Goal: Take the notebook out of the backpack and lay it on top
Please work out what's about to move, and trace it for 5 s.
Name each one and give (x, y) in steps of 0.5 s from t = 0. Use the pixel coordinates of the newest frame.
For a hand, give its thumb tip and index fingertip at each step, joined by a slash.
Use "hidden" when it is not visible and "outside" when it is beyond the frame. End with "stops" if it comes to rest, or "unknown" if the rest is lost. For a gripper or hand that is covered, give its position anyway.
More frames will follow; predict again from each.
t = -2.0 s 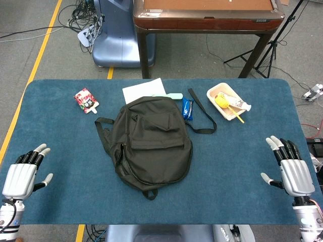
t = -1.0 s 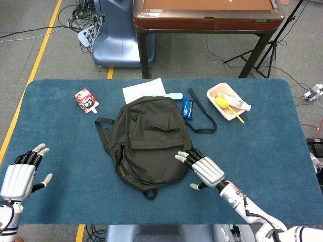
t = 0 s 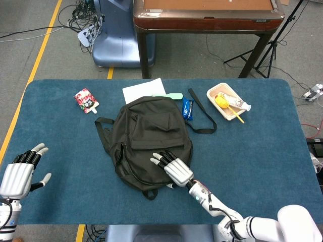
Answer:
black backpack: (149, 143) (151, 141) (151, 142) (151, 142) (149, 144) (147, 146) (145, 148) stops
left robot hand: (50, 174)/(48, 148) (51, 174)/(49, 149) (52, 174)/(50, 149) (52, 174)/(50, 149) (53, 169)/(52, 144) (57, 163)/(57, 138) (56, 162)/(56, 138) (62, 163)/(63, 143) (84, 166)/(87, 152) (112, 169)/(116, 158) (130, 171)/(135, 161)
right robot hand: (167, 185)/(150, 159) (172, 178)/(156, 152) (178, 180)/(162, 154) (175, 178)/(161, 156) (161, 174)/(156, 168) (142, 168)/(136, 165) (135, 154)/(127, 154) (144, 140)/(135, 140) (151, 122)/(141, 119) (152, 113)/(141, 108) (158, 109)/(148, 103)

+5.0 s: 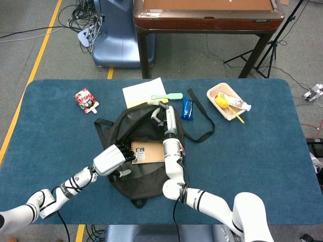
brown spiral notebook: (148, 147) (148, 147) (148, 147) (148, 147) (148, 147) (148, 147) (148, 147) (147, 145) (147, 143) (145, 142) (138, 143)
left robot hand: (130, 171)/(135, 161) (135, 166)/(143, 153) (142, 168)/(154, 152) (144, 168)/(155, 152) (144, 165)/(153, 149) (144, 164)/(153, 149) (143, 163)/(152, 148) (141, 158)/(149, 145) (141, 150)/(146, 142) (141, 147)/(144, 139) (132, 146)/(132, 139)
right robot hand: (158, 109)/(148, 103) (171, 107)/(166, 101) (170, 110)/(161, 104) (168, 110)/(159, 104) (166, 110)/(158, 105) (165, 111)/(157, 106) (165, 111)/(156, 106) (166, 111)/(156, 106) (166, 111)/(157, 106) (168, 110)/(159, 104) (169, 110)/(160, 105)

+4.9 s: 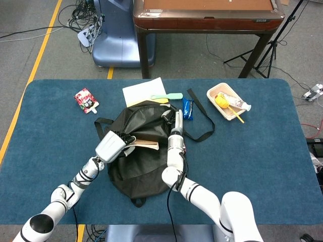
brown spiral notebook: (140, 143) (131, 142) (122, 136) (103, 121) (100, 115) (114, 122) (133, 135) (135, 154) (133, 165) stops
left robot hand: (134, 147)/(135, 140) (122, 143)/(121, 136) (110, 132)/(108, 126) (91, 117)/(89, 111) (92, 112)/(89, 106) (108, 117)/(106, 111) (131, 136)/(129, 126) (134, 150)/(135, 132) (118, 145)/(118, 121) (77, 142)/(75, 121) (52, 160)/(47, 141)
right robot hand: (170, 110)/(160, 105) (169, 110)/(159, 105) (165, 115)/(154, 111) (158, 129)/(147, 122) (159, 157)/(148, 133) (170, 170)/(162, 132) (188, 160)/(186, 119) (197, 156)/(199, 114) (207, 151)/(210, 112) (231, 149)/(229, 128) (253, 157)/(253, 142)

